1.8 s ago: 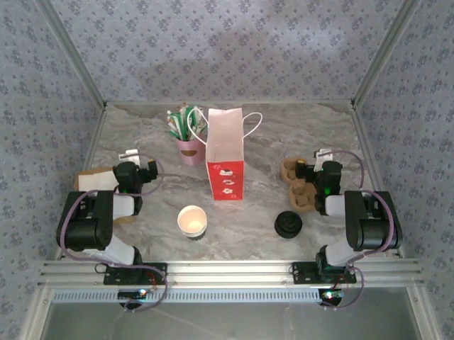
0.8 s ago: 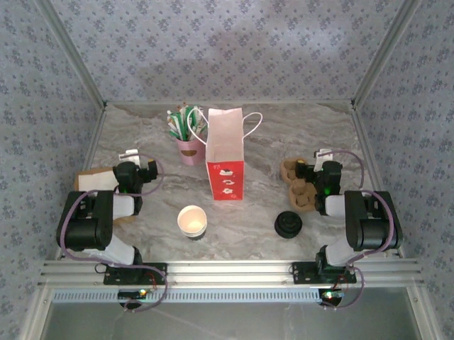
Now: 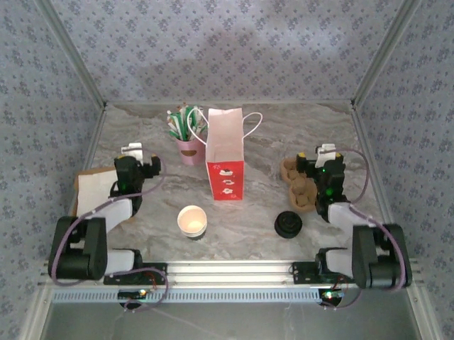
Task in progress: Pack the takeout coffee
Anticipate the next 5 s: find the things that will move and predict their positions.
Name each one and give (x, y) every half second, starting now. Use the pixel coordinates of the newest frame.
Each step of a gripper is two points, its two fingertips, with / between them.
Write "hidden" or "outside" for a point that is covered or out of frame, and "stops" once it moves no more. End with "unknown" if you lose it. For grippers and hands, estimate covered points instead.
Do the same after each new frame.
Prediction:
paper cup: (192, 222) (192, 222) (192, 222) (192, 222) (192, 222) (192, 222) (193, 223) (193, 221) (192, 211) (187, 203) (188, 201)
stack of paper cups: (192, 224) (192, 224) (192, 224) (192, 224) (192, 224) (192, 224) (193, 226) (194, 224) (193, 213) (188, 205) (188, 204)
robot's left gripper: (127, 157)/(153, 155) (122, 152)/(149, 146) (131, 167)/(155, 163) (134, 182)/(154, 172) (146, 184)/(166, 174) (152, 179)/(170, 170) (152, 179)/(171, 170) (153, 179)/(171, 170) (150, 176)/(167, 167) (150, 185)/(158, 180) (168, 203)/(170, 201)
robot's right gripper: (303, 153)/(329, 154) (311, 140)/(338, 145) (295, 157)/(312, 164) (247, 189)/(261, 186) (201, 207)/(213, 200) (200, 214)/(208, 208) (203, 216)/(207, 213) (205, 214)/(205, 213) (203, 199)/(204, 199) (200, 194)/(200, 194) (199, 193)/(199, 193)

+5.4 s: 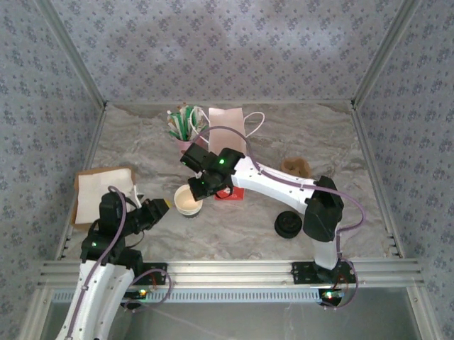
paper cup: (188, 200) (186, 201) (185, 202) (183, 202) (182, 203) (179, 200) (183, 195) (206, 201) (235, 222) (233, 222) (234, 226)
stack of paper cups: (189, 203) (186, 203) (185, 204) (184, 206) (183, 207) stops
robot's left gripper: (169, 206)/(170, 204) (170, 212)/(172, 209) (171, 213)/(172, 210) (171, 213)/(173, 209) (170, 215)/(172, 211) (169, 217)/(172, 213) (168, 218)/(171, 212) (160, 209)/(168, 199) (165, 212)/(176, 202) (181, 211)/(198, 207) (201, 205)/(220, 206)
robot's right gripper: (200, 192)/(200, 192) (197, 193)/(198, 193) (196, 193)/(197, 193) (195, 194)/(196, 194) (194, 196)/(194, 196) (192, 193)/(192, 193) (192, 183)/(193, 183) (219, 194)/(219, 193) (249, 217)/(250, 217) (244, 216)/(247, 215) (245, 213)/(262, 208)

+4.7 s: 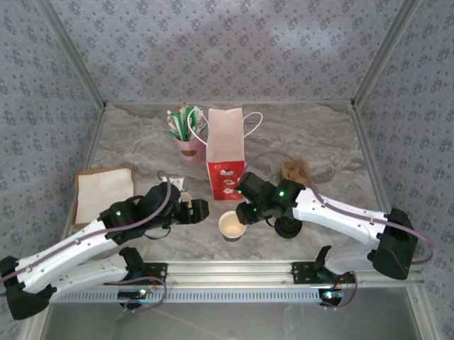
black cup lid: (288, 223) (288, 223) (288, 223) (288, 223) (288, 223) (288, 223) (288, 223) (288, 223) (288, 223) (289, 220) (283, 210)
robot's left gripper: (189, 209)/(207, 207) (210, 207)/(230, 210) (226, 210)/(246, 216) (227, 210)/(248, 216) (227, 210)/(248, 216) (225, 210)/(246, 216) (225, 210)/(246, 216) (225, 210)/(246, 216) (225, 210)/(246, 216) (225, 209)/(246, 215) (211, 202)/(233, 207)
robot's right gripper: (242, 216)/(250, 213) (255, 213)/(281, 207) (281, 212)/(309, 217) (280, 214)/(306, 222) (280, 216)/(303, 223) (279, 216)/(302, 223) (280, 217)/(302, 224) (280, 217)/(300, 223) (282, 217)/(299, 223) (283, 215)/(300, 220) (276, 206)/(294, 210)

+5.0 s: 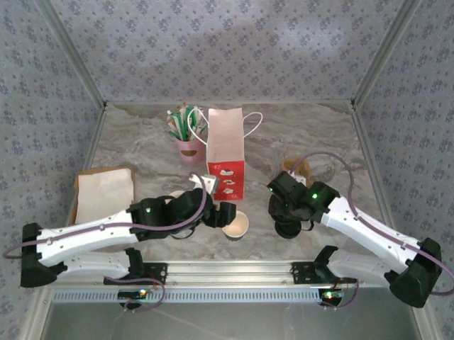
black cup lid: (283, 210) (262, 210) (244, 214) (234, 217) (232, 220) stops
robot's left gripper: (212, 202)/(233, 207) (191, 199)/(214, 202) (179, 201)/(204, 203) stops
robot's right gripper: (276, 206)/(294, 210) (255, 209)/(273, 206) (237, 216)/(255, 210) (228, 219)/(245, 213) (227, 221)/(244, 214) (226, 221)/(243, 215) stops

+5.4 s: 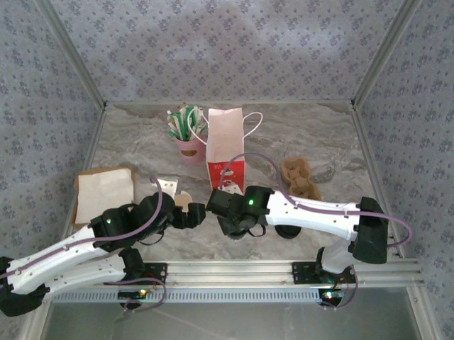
robot's left gripper: (178, 205)/(203, 207) (180, 205)/(204, 207) (186, 206)/(210, 208) (186, 205)/(210, 208) (186, 205)/(210, 208) (186, 205)/(210, 208) (186, 205)/(210, 208) (187, 206)/(211, 208) (187, 206)/(211, 208) (188, 206)/(212, 209) (200, 207)/(224, 212)
robot's right gripper: (228, 223)/(245, 216) (230, 221)/(247, 214) (230, 220)/(247, 214) (229, 221)/(246, 215) (229, 221)/(245, 215) (229, 222)/(245, 215) (229, 222)/(245, 216) (229, 222)/(244, 216) (230, 225)/(249, 217) (226, 225)/(248, 215) (248, 226)/(266, 220)

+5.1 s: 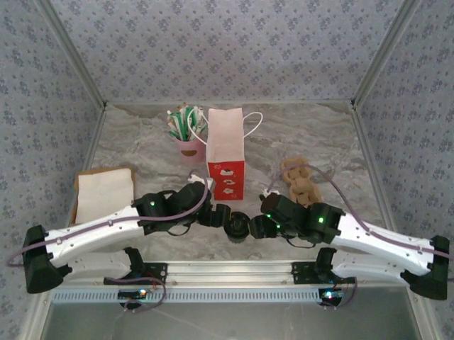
robot's left gripper: (203, 208)/(226, 212) (211, 213)/(231, 218) (217, 215)/(233, 219) (218, 219)/(232, 222) (219, 220)/(232, 222) (217, 221)/(230, 222) (217, 221)/(230, 222) (216, 220)/(230, 222) (215, 220)/(231, 222) stops
robot's right gripper: (253, 226)/(267, 223) (251, 228)/(252, 228) (249, 226)/(249, 226) (247, 224)/(248, 224) (247, 225)/(247, 225) (246, 225)/(247, 225) (245, 231)/(246, 231) (240, 229)/(241, 229) (243, 228)/(244, 228) (246, 229)/(247, 229) (245, 225)/(246, 225)

